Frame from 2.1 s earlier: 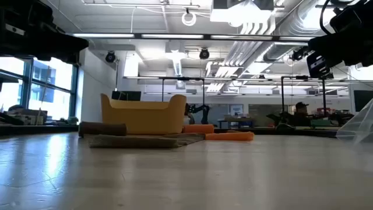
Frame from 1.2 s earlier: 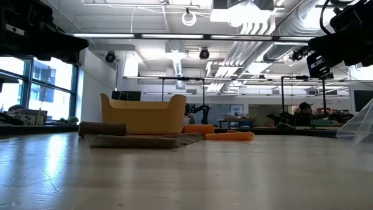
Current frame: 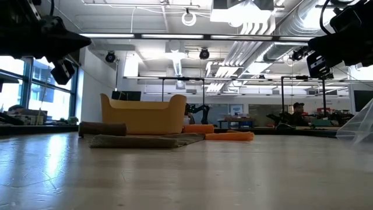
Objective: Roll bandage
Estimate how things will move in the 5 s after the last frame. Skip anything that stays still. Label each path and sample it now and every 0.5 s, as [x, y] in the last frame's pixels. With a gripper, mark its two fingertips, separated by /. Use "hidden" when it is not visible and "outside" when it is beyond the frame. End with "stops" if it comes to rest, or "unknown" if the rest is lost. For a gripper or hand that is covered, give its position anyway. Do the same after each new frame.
brown elastic bandage: [136, 137] [136, 137] [136, 137] [137, 137] [138, 137] [139, 137] [139, 137] [139, 138] [137, 135] [149, 102] [170, 58]
robot's left gripper: [91, 42]/[91, 42] [91, 66]/[91, 66] [78, 119]/[84, 113] [76, 129]/[88, 119] [83, 133]/[94, 125] [83, 129]/[95, 122] [85, 130]/[97, 122] [85, 133]/[94, 128] [93, 126]/[94, 126] [119, 70]/[119, 70] outside

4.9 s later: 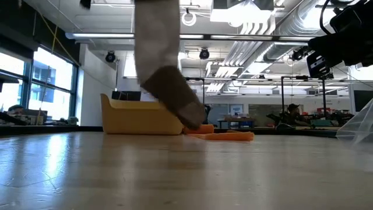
brown elastic bandage: [166, 59] [189, 50] [239, 34] [201, 54] [164, 74] [147, 83] [146, 86] [143, 94] [146, 64] [146, 35] [152, 47]
robot's left gripper: outside outside outside outside outside [136, 7]/[136, 7] [132, 15]/[133, 15] [130, 26]/[130, 26] [127, 28]/[127, 28] [121, 46]/[121, 46] [120, 75]/[120, 75]
robot's right gripper: [309, 45]/[309, 45] [309, 45]/[309, 45] [308, 21]/[308, 21] [302, 21]/[302, 21] [283, 42]/[283, 42] [240, 25]/[240, 26] [164, 101]/[160, 106] [137, 164]/[138, 161] [168, 6]/[167, 6] outside outside

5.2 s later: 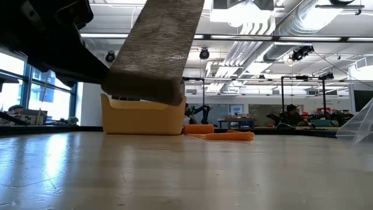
brown elastic bandage: [154, 55] [192, 19] [203, 22] [176, 61] [168, 80] [170, 81] [170, 80] [179, 82] [186, 60] [197, 39] [212, 29]
robot's left gripper: [115, 80]/[115, 79] outside outside outside outside outside outside outside outside [122, 3]/[122, 2] outside
robot's right gripper: outside outside [227, 55]/[227, 55] [220, 92]/[220, 94] outside outside outside outside outside outside outside

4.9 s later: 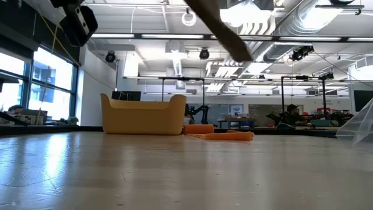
brown elastic bandage: [219, 27] [185, 40] [204, 44] [159, 75] [205, 71] [201, 78] [208, 92] [196, 90] [185, 89] [176, 88] [175, 88]

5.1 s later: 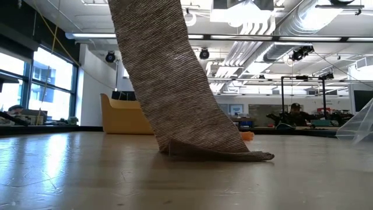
brown elastic bandage: [175, 88] [172, 88] [170, 88] [170, 88] [168, 88] [168, 88] [166, 85] [162, 81] [152, 80] [155, 80] [157, 80]

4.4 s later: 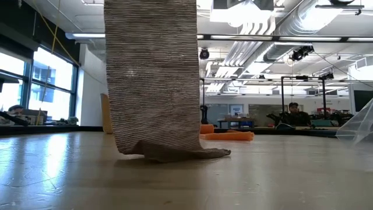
brown elastic bandage: [155, 80] [157, 80] [158, 79] [153, 80] [157, 80] [150, 81] [147, 82] [120, 85] [121, 82] [119, 80] [160, 50]
robot's left gripper: outside outside outside outside outside outside outside outside outside [108, 1]/[109, 1] [113, 6]/[113, 6]
robot's right gripper: outside outside outside outside outside outside outside outside [142, 147]/[140, 139] [139, 163]/[138, 160] outside

